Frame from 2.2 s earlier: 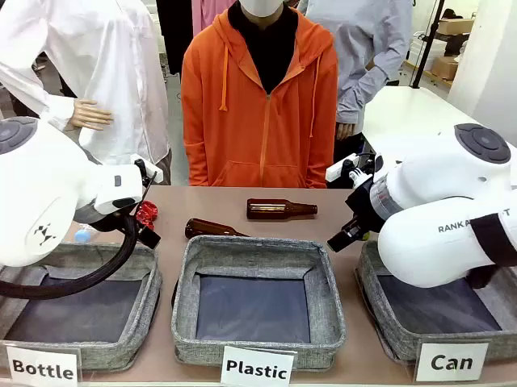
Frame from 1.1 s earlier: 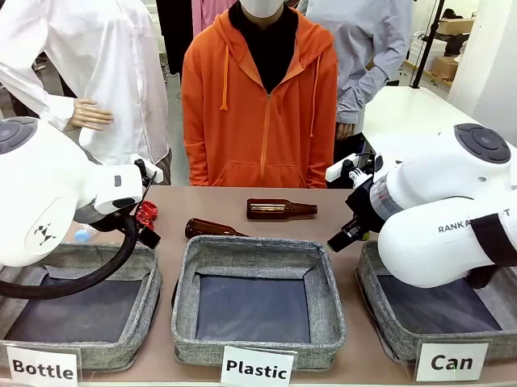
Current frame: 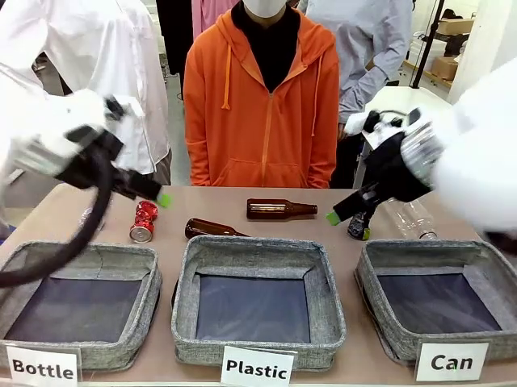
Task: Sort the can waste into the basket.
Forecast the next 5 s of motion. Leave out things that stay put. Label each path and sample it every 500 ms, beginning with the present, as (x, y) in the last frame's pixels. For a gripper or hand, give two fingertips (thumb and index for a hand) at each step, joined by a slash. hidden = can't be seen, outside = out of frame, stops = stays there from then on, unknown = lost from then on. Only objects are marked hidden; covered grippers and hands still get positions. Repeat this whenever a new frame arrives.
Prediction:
large clear plastic bottle: (407, 210) (407, 210) (407, 210) (407, 210) (411, 209) (407, 197) (343, 174) (265, 262) (252, 299) stops
hand on the right: outside (286, 185)/(298, 191) (294, 162)/(298, 173) (355, 166)/(366, 175) (389, 187)/(413, 188) (377, 190)/(407, 183) (328, 174)/(357, 163) (277, 241)/(289, 257) (272, 220)/(279, 240) (285, 178)/(287, 191) outside
robot's left gripper: (165, 198)/(136, 190) outside outside outside outside (19, 177)/(3, 197) (82, 179)/(57, 192) (102, 186)/(74, 196) (144, 207)/(113, 208) (157, 222)/(125, 220) (158, 229)/(133, 228)
robot's right gripper: (363, 206)/(332, 217) (478, 162)/(465, 150) outside outside stops

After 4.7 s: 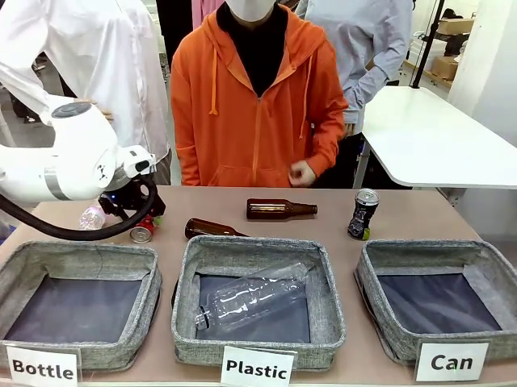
crushed red can: (144, 221) (142, 222) (141, 221) (120, 193) (22, 234) (13, 242) (32, 225) (118, 207) (276, 212) (398, 228) (414, 226)
brown glass bottle: (279, 210) (279, 210) (279, 210) (279, 210) (279, 210) (279, 210) (279, 210) (249, 213) (172, 222) (96, 247) (90, 303)
hand on the left: outside outside outside outside outside (247, 171)/(254, 177) (266, 193)/(263, 199) (256, 218)/(238, 223) (182, 222)/(156, 229) (111, 241)/(73, 248) (105, 284)/(69, 306)
hand on the right: (291, 172)/(289, 181) outside outside outside (295, 185)/(299, 190) (292, 183)/(297, 190) stops
robot's left gripper: (160, 224)/(128, 222) (156, 228)/(135, 227) (152, 226)/(136, 225) (134, 200)/(119, 200) (23, 254)/(29, 244) outside/(11, 258) (18, 256)/(29, 241) (123, 218)/(130, 196) (339, 236)/(344, 210) (392, 246)/(395, 222) (414, 246)/(410, 223)

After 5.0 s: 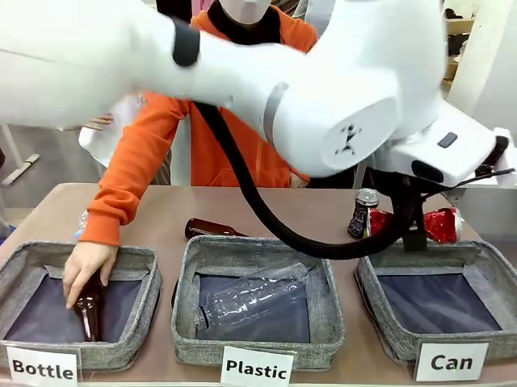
crushed red can: (414, 226) (420, 254) (425, 282) (431, 310) stops
small plastic bottle with blue cap: (95, 217) (95, 217) (95, 217) (95, 217) (95, 217) (95, 217) (99, 202) (145, 214) (221, 243) (250, 262) (249, 275)
brown glass bottle: (90, 303) (82, 304) (74, 306) (66, 307) (74, 304) (84, 301) stops
hand on the left: (105, 284)/(69, 306) (140, 239)/(116, 257) (175, 195)/(164, 208) (210, 151)/(212, 159) (171, 160)/(163, 174) (101, 210)/(87, 204) (110, 204)/(85, 202) (157, 213)/(137, 221) (230, 233)/(226, 256) (252, 217)/(254, 239) (240, 176)/(242, 188)
robot's left gripper: (414, 246)/(410, 223) (426, 257)/(415, 237) (440, 273)/(426, 249) (451, 274)/(431, 242) (381, 220)/(362, 196) (189, 200)/(178, 198) outside (38, 147)/(44, 171) (31, 145)/(37, 169) stops
robot's right gripper: outside outside outside outside outside (505, 225)/outside (452, 200)/(470, 150) (451, 202)/(469, 152) (451, 202)/(469, 152) (451, 202)/(469, 152) (437, 208)/(435, 186)

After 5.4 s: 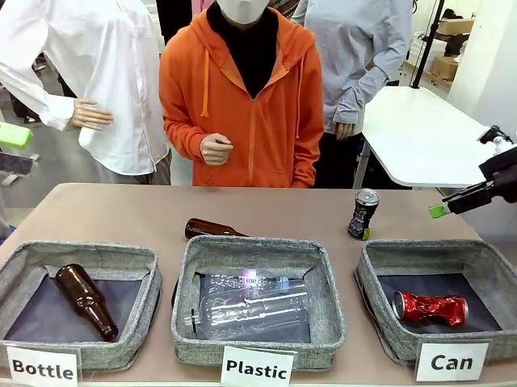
crushed black can: (364, 214) (364, 214) (364, 214) (364, 214) (364, 214) (362, 214) (358, 214) (357, 214) (357, 214) (360, 213) (370, 198)
brown glass bottle: (86, 301) (86, 301) (86, 301) (86, 301) (86, 301) (86, 301) (86, 301) (75, 305) (61, 311) (52, 313) (56, 312)
brown glass bottle: (220, 233) (220, 233) (220, 233) (220, 233) (220, 233) (195, 235) (131, 239) (115, 267) (111, 293) (106, 293) (103, 294)
hand on the left: (231, 143)/(232, 148) (222, 140)/(224, 144) (228, 143)/(229, 147) (233, 173)/(229, 180) (231, 219)/(222, 231) (200, 225)/(189, 241) (142, 232)/(113, 250) (128, 258)/(96, 276) (133, 260)/(104, 275) (186, 177)/(173, 184) (238, 152)/(233, 158)
robot's left gripper: (26, 138)/(33, 165) outside outside outside outside outside outside outside outside outside outside
robot's right gripper: (444, 204)/(431, 213) (444, 205)/(429, 215) (419, 188)/(415, 205) (395, 201)/(401, 219) (375, 206)/(382, 224) (354, 211)/(362, 228) (346, 212)/(357, 228) (344, 210)/(357, 225) (342, 210)/(357, 225) (342, 212)/(352, 221) (348, 208)/(352, 211)

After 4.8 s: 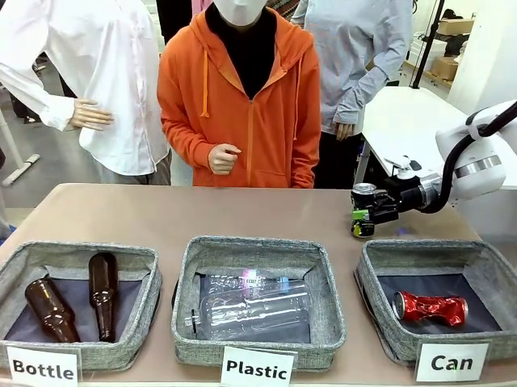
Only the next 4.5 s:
crushed red can: (430, 309) (430, 309) (430, 309) (430, 309) (431, 311) (434, 318) (436, 320) stops
crushed black can: (364, 210) (380, 178) (414, 200) (445, 245) (450, 261) (447, 280) (454, 290) (463, 298) stops
brown glass bottle: (53, 313) (60, 310) (65, 308) stops
hand on the left: (240, 152)/(235, 158) (236, 152)/(231, 159) (238, 152)/(234, 158) (233, 163)/(228, 169) (223, 179)/(217, 185) outside outside outside outside outside
robot's right gripper: (344, 213)/(350, 218) (360, 190)/(360, 190) (395, 213)/(395, 213) (447, 285)/(447, 285) (443, 273)/(452, 284) (440, 265)/(457, 286) (413, 235)/(420, 254) (365, 197)/(369, 189) (374, 181)/(390, 161) (370, 184)/(385, 164)

